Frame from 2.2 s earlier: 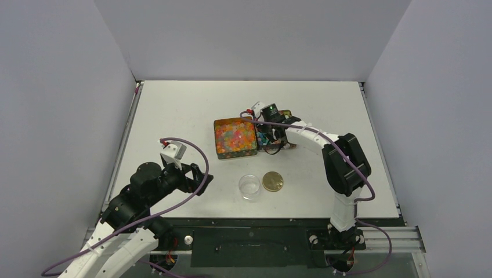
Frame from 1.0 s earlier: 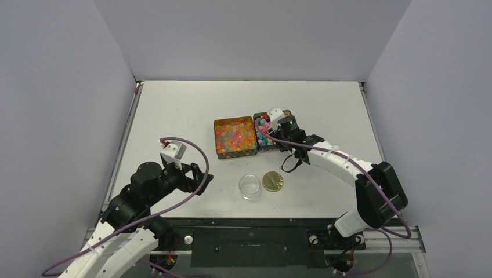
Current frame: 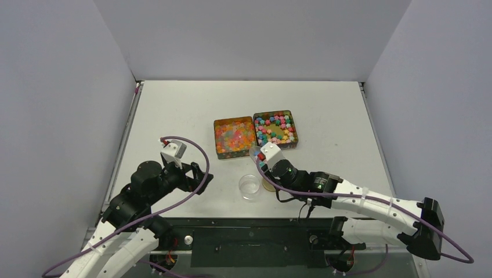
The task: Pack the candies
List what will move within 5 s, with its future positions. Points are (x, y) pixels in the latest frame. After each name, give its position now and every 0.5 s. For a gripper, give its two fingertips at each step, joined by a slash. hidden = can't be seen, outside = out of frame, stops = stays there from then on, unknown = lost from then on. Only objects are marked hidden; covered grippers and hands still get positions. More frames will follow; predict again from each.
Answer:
clear plastic scoop: (268, 165) (272, 180) (274, 192) (273, 201) (274, 200) (275, 199) (279, 173) (284, 148) hidden hidden hidden
robot's right gripper: (270, 174)/(273, 171) (273, 189)/(276, 186) (269, 200)/(273, 197) (267, 207)/(270, 204) (269, 206)/(272, 203) (272, 203)/(275, 201) (284, 180)/(288, 177) (298, 149)/(301, 146) (308, 136)/(311, 133) (302, 137)/(302, 133) (297, 134)/(297, 131)

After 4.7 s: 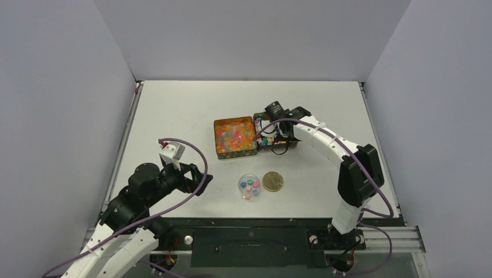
clear plastic scoop: hidden hidden hidden (278, 136) (279, 135) (280, 135) (281, 135) (281, 140) (278, 149) (275, 169) (275, 188)
robot's right gripper: (299, 135)/(299, 131) (295, 136)/(295, 132) (287, 136)/(287, 133) (280, 138)/(280, 135) (279, 142)/(280, 138) (275, 140)/(277, 138) (277, 137)/(279, 134) (283, 142)/(285, 139) (280, 155)/(283, 152) (274, 175)/(277, 172) (272, 196)/(275, 193)

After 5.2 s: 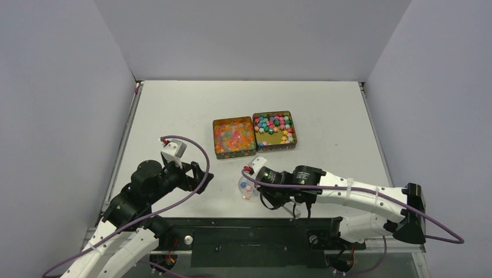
clear plastic scoop: (276, 196) (274, 200) (274, 200) (276, 199) (278, 196) (286, 180) (295, 157) (295, 138) (289, 137) (283, 137) (279, 137)
robot's right gripper: (270, 201)/(273, 197) (267, 208)/(270, 205) (269, 206)/(273, 203) (271, 204)/(274, 202) (271, 202)/(275, 200) (282, 186)/(286, 184) (293, 159)/(297, 157) (295, 141)/(298, 138) (293, 144)/(296, 141) (290, 143)/(293, 140) (286, 143)/(289, 139)

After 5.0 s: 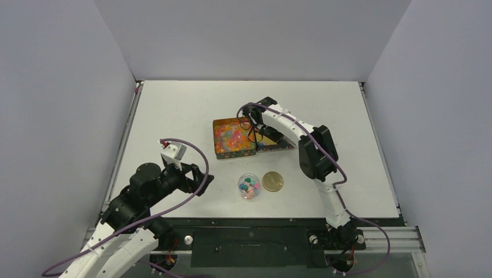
clear plastic scoop: (278, 137) (274, 136) (273, 135) (273, 135) (276, 138) (276, 140) (274, 143) (271, 159) (274, 182) (278, 195) (276, 199)
robot's right gripper: (286, 142)/(288, 139) (276, 140)/(278, 137) (271, 135)/(274, 132) (269, 135)/(272, 133) (274, 138)/(277, 136) (279, 140)/(282, 138) (282, 144)/(285, 142) (273, 165)/(276, 162) (271, 188)/(274, 185) (273, 201)/(276, 198) (271, 205)/(273, 201)

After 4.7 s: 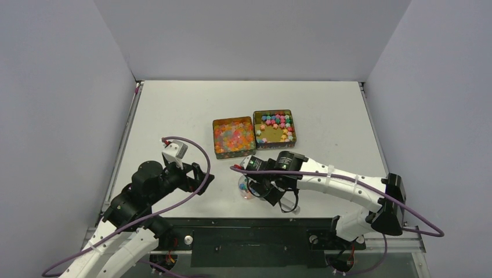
clear plastic scoop: (277, 197) (275, 200) (278, 197) (277, 189) (276, 176) (279, 166) (285, 160) (288, 158) (289, 164) (289, 171) (281, 161)
tin of orange gummy candies: (234, 137) (234, 137) (234, 137) (234, 137) (234, 137) (234, 137) (234, 137) (235, 138) (240, 143) (248, 150) (248, 150)
tin of multicoloured round candies: (274, 129) (274, 129) (274, 129) (274, 129) (274, 129) (274, 129) (274, 129) (275, 129) (281, 129) (288, 128) (288, 128)
robot's left gripper: (195, 167)/(214, 176) (196, 168)/(214, 176) (196, 168)/(214, 177) (195, 167)/(214, 175) (200, 165)/(220, 170) (207, 151)/(221, 150) (213, 142)/(223, 141) (216, 145)/(217, 145) (225, 148)/(225, 148) (229, 157)/(231, 157) (219, 150)/(232, 149)
robot's right gripper: (270, 202)/(273, 199) (271, 204)/(274, 201) (273, 201)/(276, 198) (271, 198)/(275, 195) (276, 183)/(280, 180) (283, 163)/(287, 161) (289, 166)/(293, 165) (289, 168)/(293, 166) (288, 172)/(292, 170) (285, 173)/(289, 170) (283, 163)/(286, 160)

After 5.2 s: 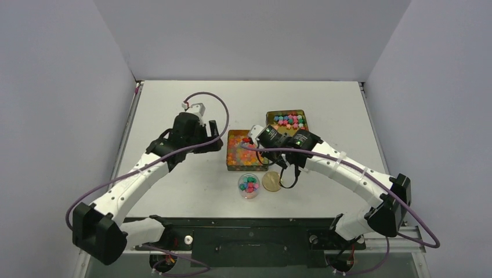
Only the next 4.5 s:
clear plastic scoop: (280, 158) (269, 158) (263, 157) hidden hidden hidden hidden (256, 155) (257, 151) (259, 148)
robot's left gripper: (206, 145)/(222, 143) (190, 156)/(211, 156) (193, 163)/(213, 165) (192, 165)/(212, 167) stops
robot's right gripper: (282, 159)/(284, 156) (277, 158)/(279, 154) (278, 157)/(279, 153) (272, 158)/(273, 154) (267, 159)/(268, 155) (259, 161)/(260, 157) (252, 162)/(253, 158) (250, 158)/(253, 155) (253, 155)/(255, 152) (259, 151)/(262, 148)

